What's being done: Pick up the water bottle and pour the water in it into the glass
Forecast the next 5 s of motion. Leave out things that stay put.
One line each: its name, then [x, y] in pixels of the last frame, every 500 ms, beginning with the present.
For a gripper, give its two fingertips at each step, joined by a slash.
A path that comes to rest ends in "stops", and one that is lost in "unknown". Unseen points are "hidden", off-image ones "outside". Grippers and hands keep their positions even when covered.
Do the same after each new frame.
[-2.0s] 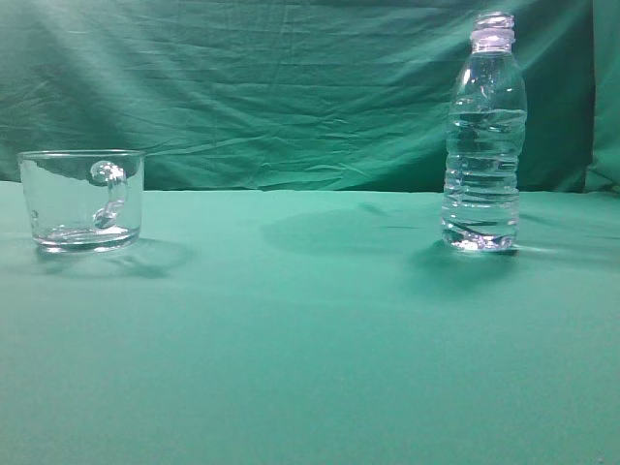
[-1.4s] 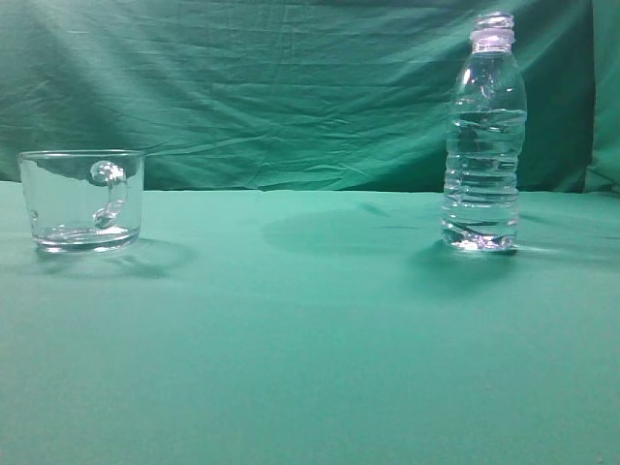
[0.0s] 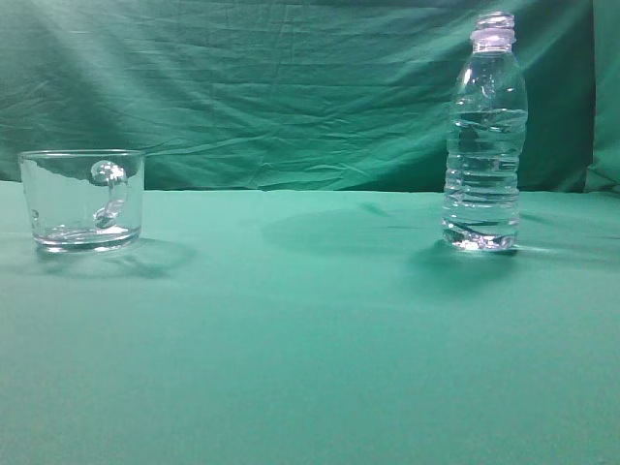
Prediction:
clear plastic water bottle: [485, 137] [485, 137] [485, 137] [485, 137] [485, 137] [485, 137] [485, 137] [485, 138] [484, 139] [475, 117] [441, 67]
robot's right gripper: outside outside outside [550, 51]/outside [512, 115]/[590, 116] [468, 154]/[540, 155] [439, 175]/[505, 178] [451, 179]/[487, 181] [453, 178]/[484, 180] [439, 163]/[469, 162] [427, 103]/[455, 100]

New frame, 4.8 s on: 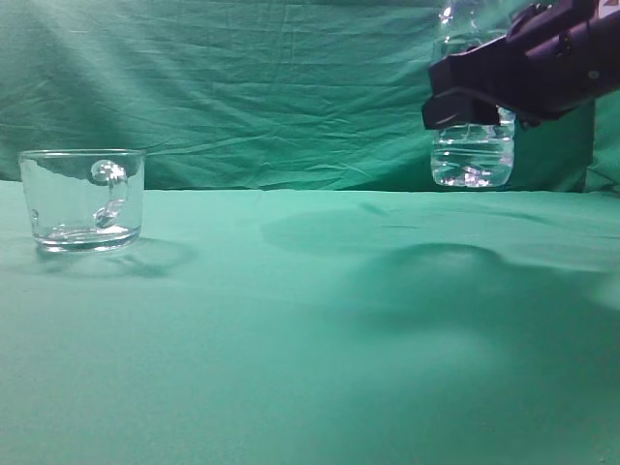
clear plastic water bottle: [472, 75] [377, 51] [291, 39] [230, 72] [194, 95] [179, 100] [176, 104] [176, 112] [180, 135] [184, 139] [188, 143]
clear glass mug with handle: [83, 201] [83, 201] [83, 201] [83, 201] [83, 201] [83, 201] [83, 201] [83, 201] [83, 201] [76, 202] [70, 203]
robot's right gripper: [440, 119]/[469, 118] [370, 81]/[395, 75] [279, 91]/[302, 81] [222, 121]/[242, 107] [207, 145]/[220, 125] [192, 148]/[201, 125] [193, 149]/[197, 123] [198, 152]/[195, 124] [201, 175]/[197, 147] [208, 175]/[200, 147] [214, 174]/[203, 146]

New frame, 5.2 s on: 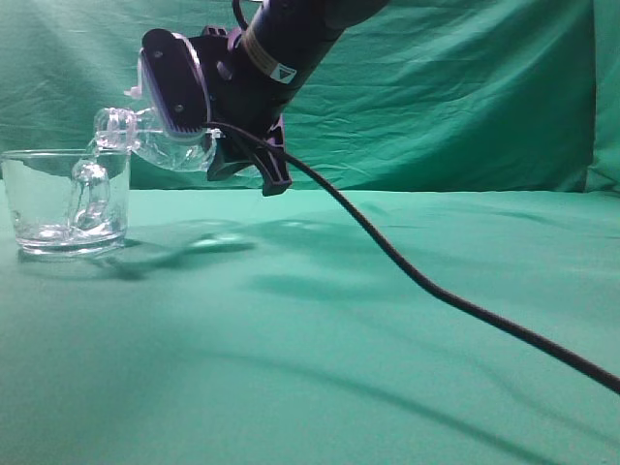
clear plastic water bottle: [190, 144] [182, 138] [196, 82] [235, 0] [326, 0] [422, 0] [503, 0] [527, 0] [527, 0] [530, 0] [534, 0]
robot's right gripper: [216, 173]/[206, 146] [202, 176]/[197, 148] [192, 140]/[204, 118] [211, 4]/outside outside [401, 15]/[436, 13] [495, 39]/[526, 37] [510, 48]/[540, 45] [508, 48]/[539, 45] [509, 47]/[541, 46] [513, 45]/[545, 45]

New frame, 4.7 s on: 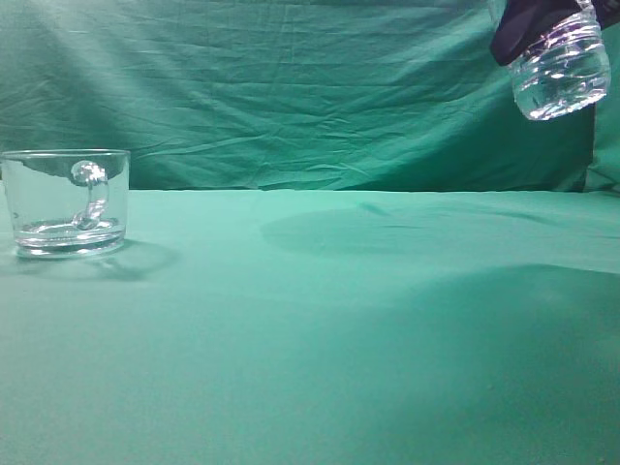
clear plastic water bottle: [531, 0] [537, 0] [543, 0] [542, 8] [514, 50] [496, 82] [479, 112] [467, 137] [473, 137] stops
robot's right gripper: [513, 46]/[545, 45] [513, 42]/[545, 42] [511, 13]/[541, 12] [527, 37]/[560, 35] [484, 108]/[514, 105] [451, 148]/[478, 145] [437, 181]/[462, 177] [432, 179]/[457, 176] [438, 159]/[497, 160] [484, 141]/[554, 146] outside

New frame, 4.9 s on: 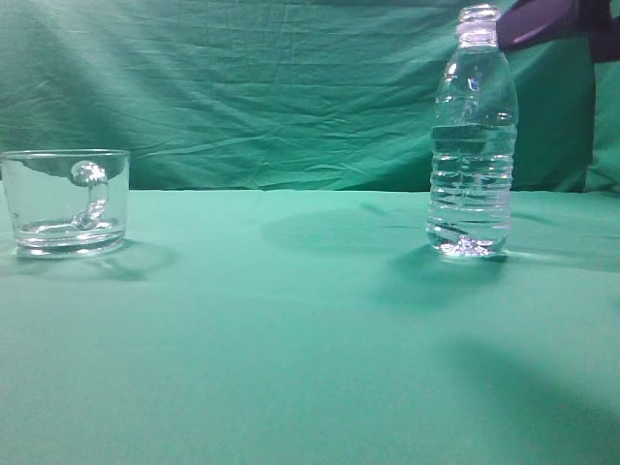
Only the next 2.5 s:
robot's right gripper: [534, 27]/[601, 39] outside stops

